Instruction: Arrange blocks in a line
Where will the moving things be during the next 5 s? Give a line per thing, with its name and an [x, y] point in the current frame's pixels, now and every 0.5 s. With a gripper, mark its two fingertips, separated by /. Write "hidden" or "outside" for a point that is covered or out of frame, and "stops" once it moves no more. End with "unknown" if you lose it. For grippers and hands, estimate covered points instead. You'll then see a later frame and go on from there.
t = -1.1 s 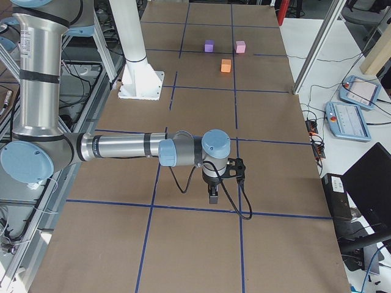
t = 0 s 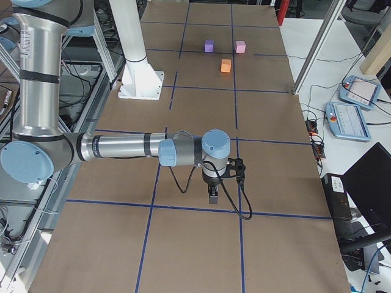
orange block: [226, 66] [226, 66] [226, 66] [226, 66] [226, 66] [226, 66] [226, 66] [226, 66] [226, 64] [226, 56] [226, 47]
right gripper: outside outside outside outside [230, 21]/[234, 16] [231, 45]/[234, 38] [229, 55]/[231, 49] [226, 64]/[227, 58] [224, 67]/[225, 62] [225, 58]/[225, 53] [225, 50]/[225, 45]

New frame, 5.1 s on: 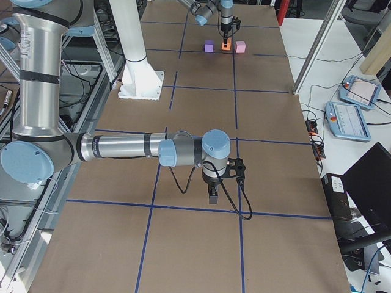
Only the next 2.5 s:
right gripper: [225, 47]/[225, 42] [225, 49]/[225, 44] [228, 32]/[228, 28] [230, 13]/[231, 9] outside outside

